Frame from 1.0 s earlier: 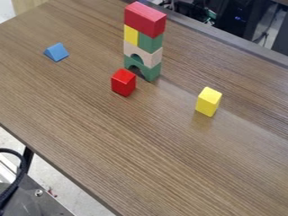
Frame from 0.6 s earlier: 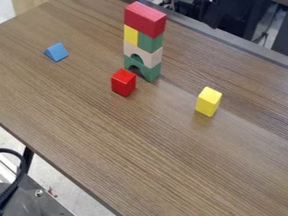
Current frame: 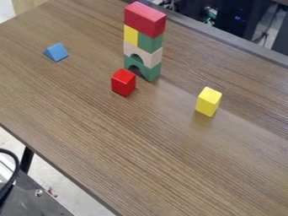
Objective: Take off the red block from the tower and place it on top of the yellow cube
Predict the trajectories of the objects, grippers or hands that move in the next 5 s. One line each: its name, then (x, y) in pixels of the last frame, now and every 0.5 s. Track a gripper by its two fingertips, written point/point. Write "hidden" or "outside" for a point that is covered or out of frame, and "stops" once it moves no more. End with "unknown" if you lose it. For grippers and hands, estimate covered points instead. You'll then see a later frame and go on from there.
red rectangular block: (145, 19) (145, 19) (145, 19) (145, 19) (145, 19) (145, 19) (153, 13) (175, 25) (197, 55) (216, 81) (216, 86)
black robot gripper: (188, 16)/(212, 4) (174, 15)/(199, 4) (155, 22)/(182, 9) (144, 19)/(170, 6) (140, 22)/(164, 9) (142, 28)/(161, 14) (151, 21)/(164, 11) (173, 35)/(184, 24) (197, 66)/(206, 54) (216, 93)/(223, 80) (216, 97)/(223, 85)

